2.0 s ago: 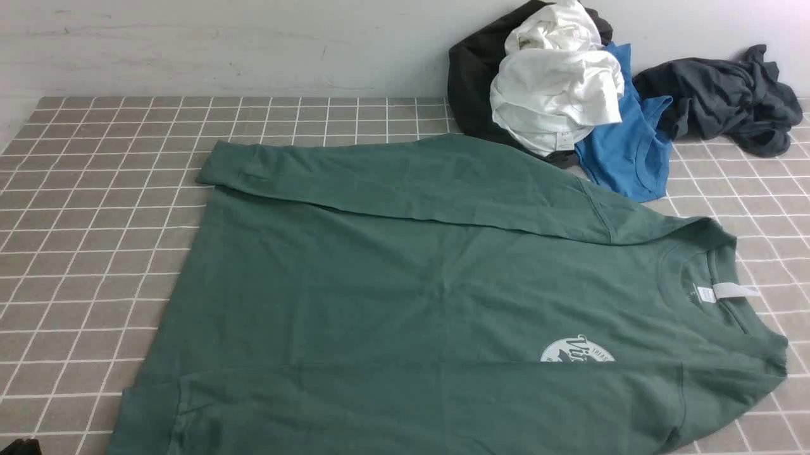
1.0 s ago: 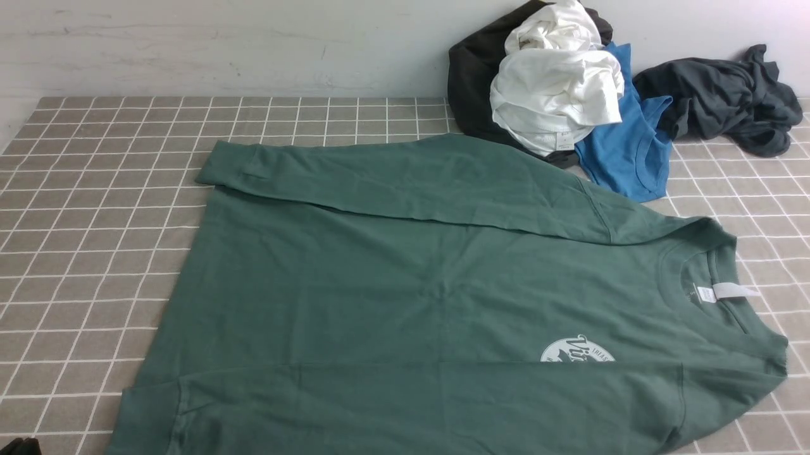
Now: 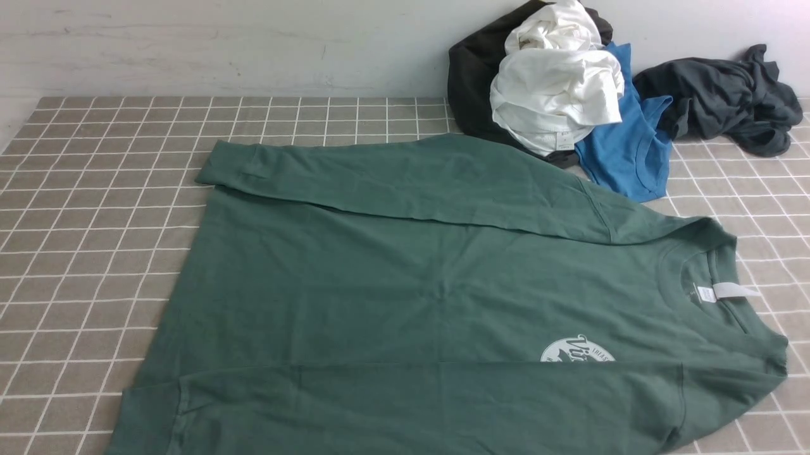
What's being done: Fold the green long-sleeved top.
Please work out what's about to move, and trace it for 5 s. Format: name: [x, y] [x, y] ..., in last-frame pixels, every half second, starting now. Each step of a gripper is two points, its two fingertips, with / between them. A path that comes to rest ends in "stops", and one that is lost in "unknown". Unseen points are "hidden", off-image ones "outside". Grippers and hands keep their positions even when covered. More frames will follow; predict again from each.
robot's left gripper: outside [46, 281]/[56, 282] [110, 387]/[160, 386] [152, 387]/[159, 387] [139, 379]/[146, 379] [121, 389]/[158, 391] [128, 397]/[129, 397] [131, 404]/[174, 402] [131, 400]/[177, 397] [122, 397]/[177, 393] [138, 395]/[150, 394]
robot's right gripper: outside outside [672, 380]/[672, 380] [669, 377]/[669, 377] [668, 376]/[668, 376] [666, 374]/[666, 374] stops

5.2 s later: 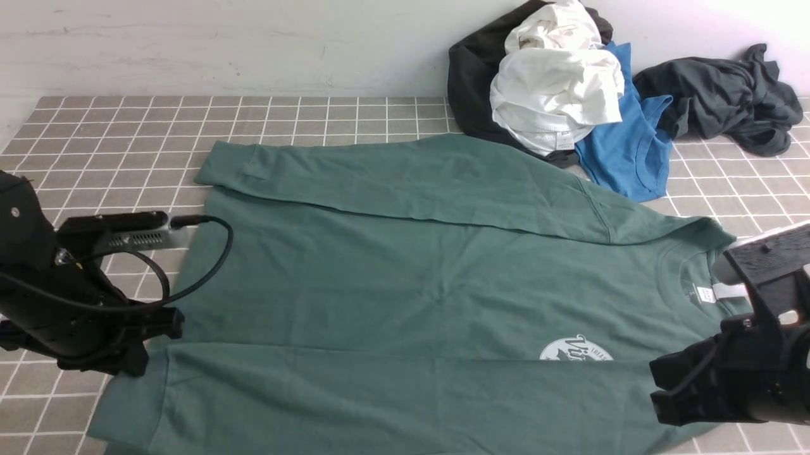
green long-sleeved top: [435, 311] [433, 308] [430, 306] [428, 303] [428, 304] [426, 309] [421, 313] stops
robot's left gripper: [135, 370]/[140, 369] [178, 191]/[183, 192] [186, 171]/[214, 172] [205, 181]/[231, 175] [204, 160]/[206, 160] [186, 213]/[189, 214] [135, 321]/[154, 325] [140, 425]/outside [138, 449]/outside [143, 448]/[143, 448] outside
robot's right gripper: [662, 373]/[662, 373] [661, 372]/[661, 372] [661, 373]/[661, 373] [661, 373]/[661, 373] [661, 373]/[661, 373] [659, 371]/[659, 371] [653, 371]/[653, 371] [650, 410]/[650, 410] [617, 424]/[617, 424] [626, 413]/[628, 409] [687, 434]/[677, 385]

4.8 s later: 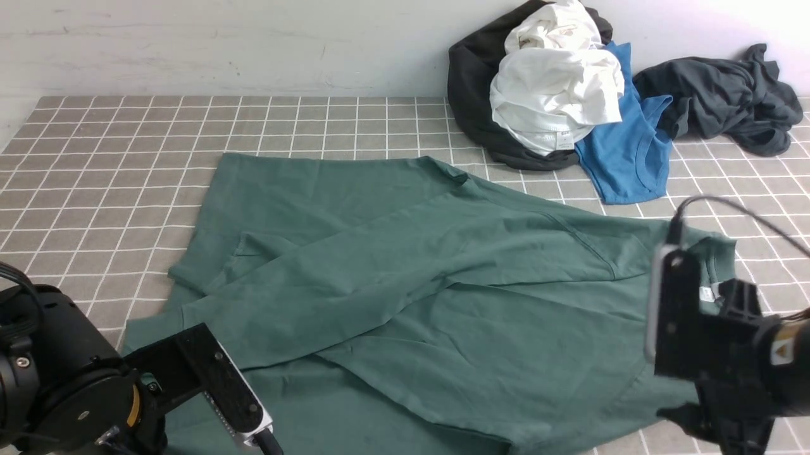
green long-sleeved top: [419, 313] [419, 312] [413, 260] [421, 225] [421, 231] [421, 231] [421, 231] [419, 231] [499, 231] [443, 234] [419, 238]
robot's left gripper: outside [134, 451]/[134, 452] [160, 243]/[161, 243] [224, 151]/[229, 152] [200, 140]/[233, 146] [250, 145]/[259, 147] [143, 140]/[152, 142] [99, 249]/[109, 253] [106, 274]/[114, 277] [141, 265]/[150, 267] [149, 298]/[158, 299]
robot's right gripper: [666, 411]/[668, 366] [674, 407]/[673, 393] [672, 273]/[673, 272] [614, 202]/[616, 200] [626, 177]/[646, 168] [698, 231]/[698, 231] [724, 223]/[751, 224] [690, 272]/[717, 278] outside [432, 153]/[434, 153] [291, 200]/[318, 190]

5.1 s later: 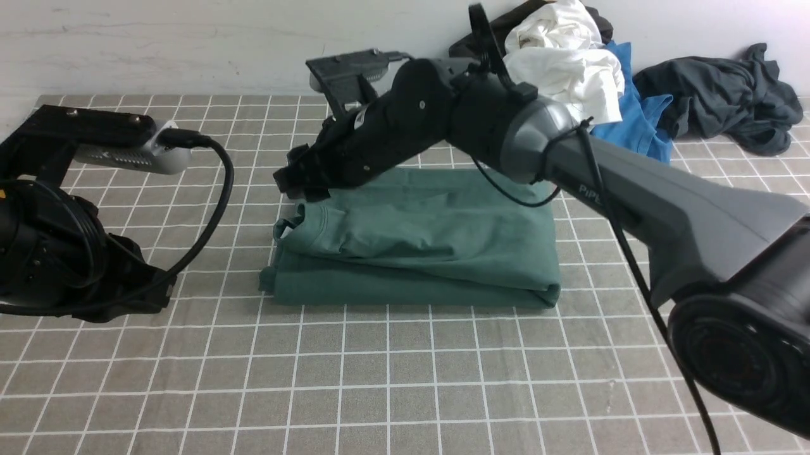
robot's left gripper: [150, 296]/[158, 298] [168, 291]/[176, 293] [106, 229]/[116, 233] [33, 257]/[44, 264] [70, 340]/[80, 346] [76, 356]/[86, 363] [77, 356]/[86, 363] [77, 356]/[87, 363] [77, 356]/[87, 363] [10, 433]/[23, 438] outside/[5, 445]
robot's right gripper: [287, 187]/[319, 176] [305, 268]/[306, 267] [421, 193]/[421, 193] [518, 193]/[518, 193] [664, 202]/[664, 202] [724, 427]/[724, 427] outside outside stops

